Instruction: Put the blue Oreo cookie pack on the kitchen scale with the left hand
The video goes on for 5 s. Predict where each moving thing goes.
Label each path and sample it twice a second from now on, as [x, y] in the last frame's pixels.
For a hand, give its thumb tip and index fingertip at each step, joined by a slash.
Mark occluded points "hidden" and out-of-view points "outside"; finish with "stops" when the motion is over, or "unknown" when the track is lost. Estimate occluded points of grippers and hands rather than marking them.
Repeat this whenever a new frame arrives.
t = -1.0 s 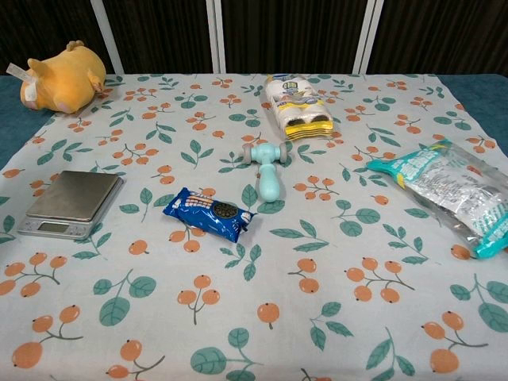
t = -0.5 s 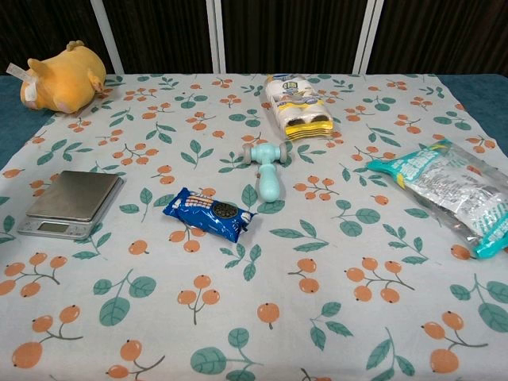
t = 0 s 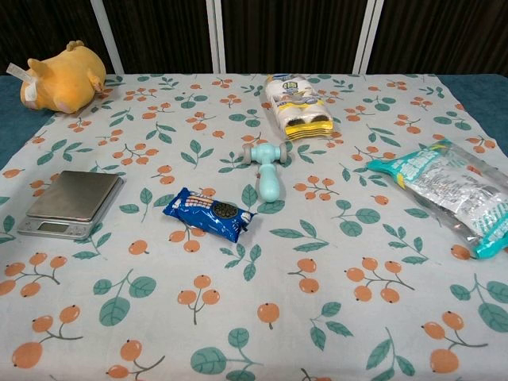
blue Oreo cookie pack: [209, 214] [209, 214] [209, 214] [209, 214] [208, 215] [199, 211] [155, 175] [60, 159] [39, 169] [50, 183] [52, 186]
five-fingered robot hand: outside [0, 107]/[39, 38] [119, 192]/[180, 116] [177, 231]/[238, 161] [200, 243]/[253, 191] [205, 228]/[237, 194] [164, 191]/[194, 157] [68, 173]/[101, 141] [50, 184]/[82, 152] [47, 193]/[90, 156] [44, 201]/[98, 155]

